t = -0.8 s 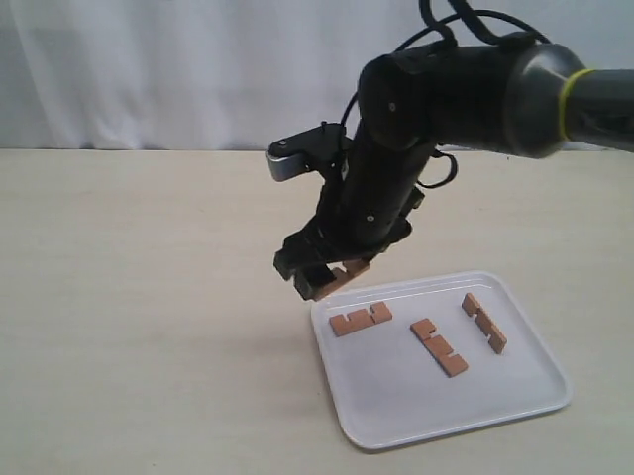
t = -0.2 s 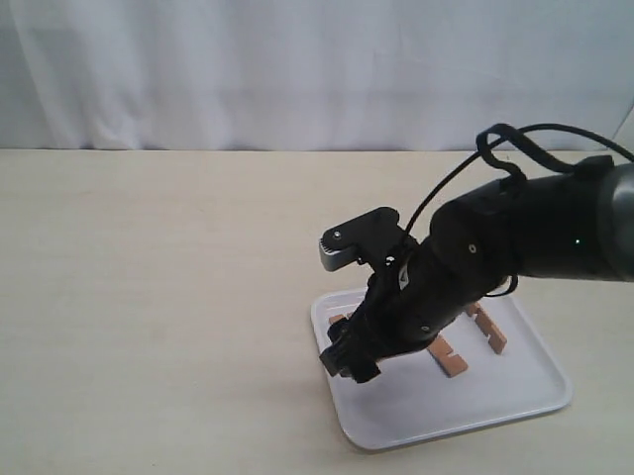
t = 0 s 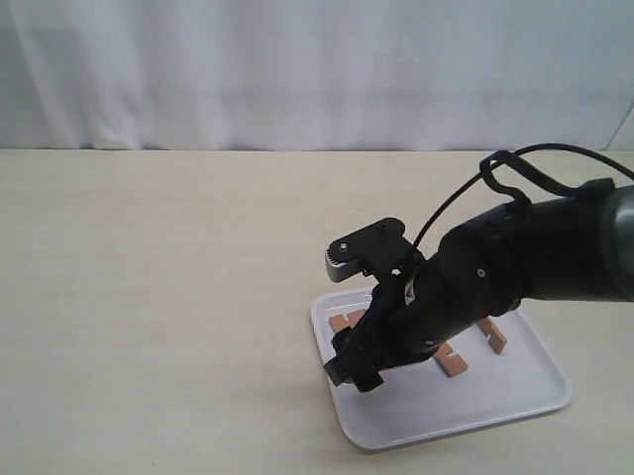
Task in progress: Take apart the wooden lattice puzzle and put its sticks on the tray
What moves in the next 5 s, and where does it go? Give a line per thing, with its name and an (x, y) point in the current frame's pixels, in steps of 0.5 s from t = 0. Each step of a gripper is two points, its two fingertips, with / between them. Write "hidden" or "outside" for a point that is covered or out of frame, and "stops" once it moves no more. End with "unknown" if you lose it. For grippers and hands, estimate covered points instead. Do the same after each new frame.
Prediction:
robot's right gripper: (343, 372)/(398, 337) (350, 370)/(406, 343) (349, 382)/(404, 356) (341, 365)/(409, 338) (400, 348)/(404, 347) outside outside (548, 347)/(553, 344) (555, 369)/(560, 366) (559, 381)/(563, 378) outside

